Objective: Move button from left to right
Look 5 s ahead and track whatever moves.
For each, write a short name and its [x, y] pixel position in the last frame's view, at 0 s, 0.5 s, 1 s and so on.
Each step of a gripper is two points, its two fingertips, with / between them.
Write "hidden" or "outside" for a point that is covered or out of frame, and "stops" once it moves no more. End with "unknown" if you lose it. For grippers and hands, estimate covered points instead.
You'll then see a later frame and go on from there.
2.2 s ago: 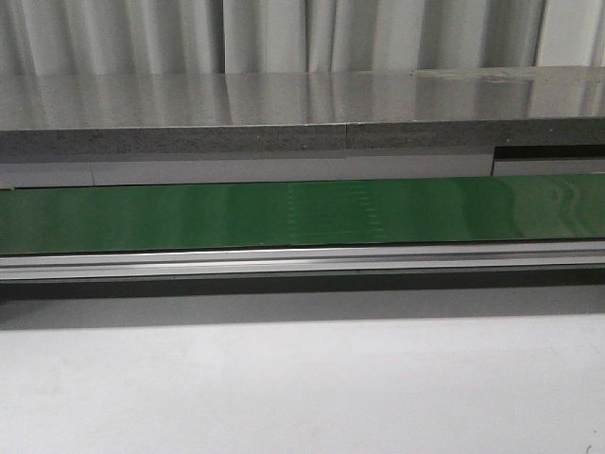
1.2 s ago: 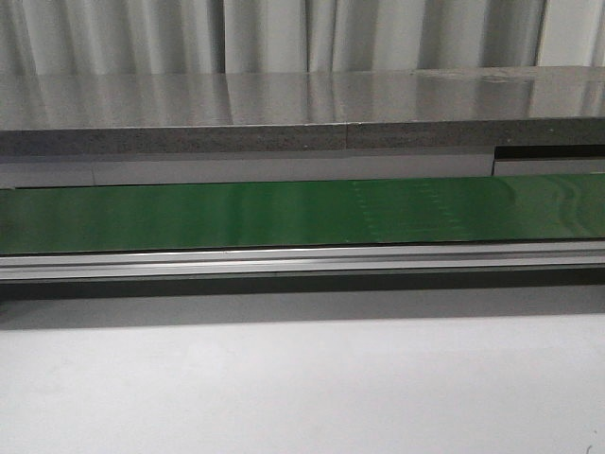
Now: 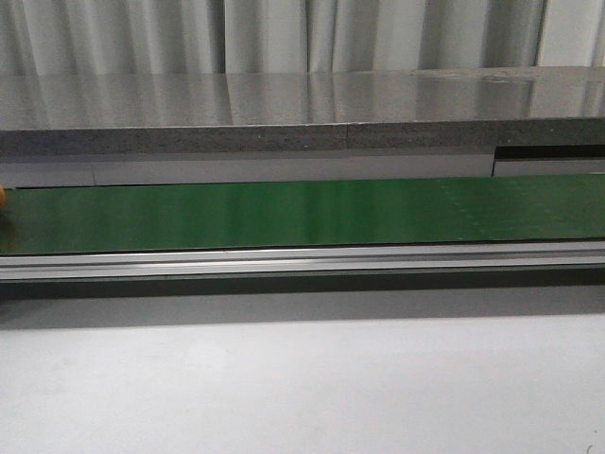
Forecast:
black push button with yellow cap: [2, 199] [14, 200] [34, 209] [77, 207] [121, 206] [165, 205] [209, 204] [253, 203] [297, 202] [342, 201] [385, 200]
robot's right gripper: outside outside outside outside outside outside outside outside outside outside [546, 115]/outside

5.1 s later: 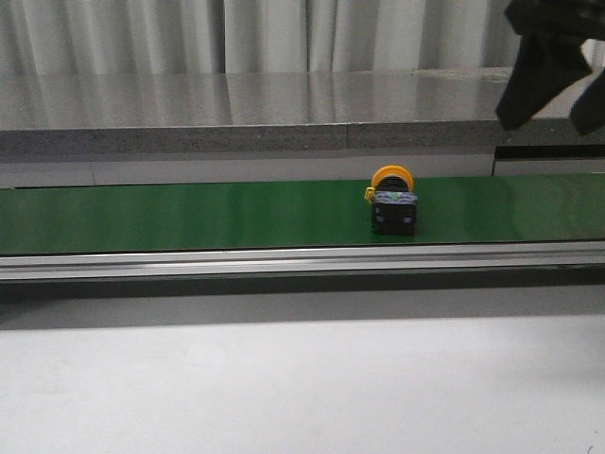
black push button with yellow cap: [393, 200] [436, 199] [439, 193] [442, 189] hidden hidden hidden hidden hidden hidden hidden
robot's right gripper: [514, 116]/[579, 122] [411, 161]/[465, 163] [406, 213]/[458, 213] [421, 183]/[460, 182] outside outside outside outside outside outside outside

